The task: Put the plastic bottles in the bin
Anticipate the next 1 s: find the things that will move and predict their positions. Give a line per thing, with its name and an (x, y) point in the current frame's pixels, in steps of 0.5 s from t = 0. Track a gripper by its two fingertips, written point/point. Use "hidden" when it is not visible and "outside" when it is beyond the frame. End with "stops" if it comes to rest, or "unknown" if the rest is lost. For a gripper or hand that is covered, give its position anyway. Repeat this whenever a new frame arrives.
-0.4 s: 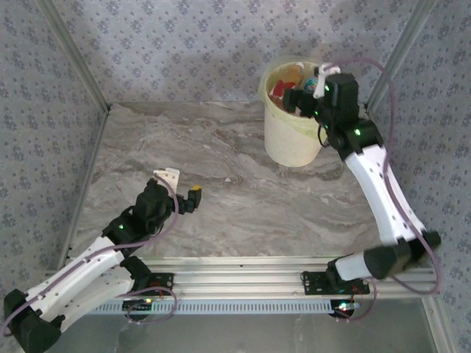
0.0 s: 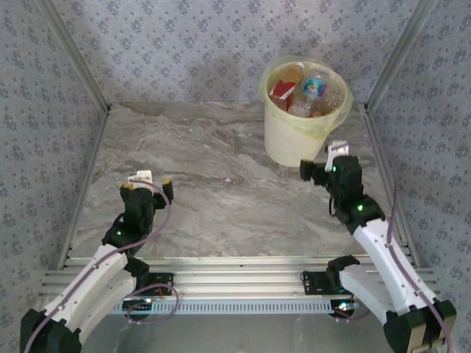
robot's left gripper: (135, 183)/(164, 181) (130, 179)/(157, 176) (133, 173)/(158, 170)
robot's right gripper: (307, 159)/(337, 159) (327, 174)/(353, 181) (319, 169)/(345, 173)

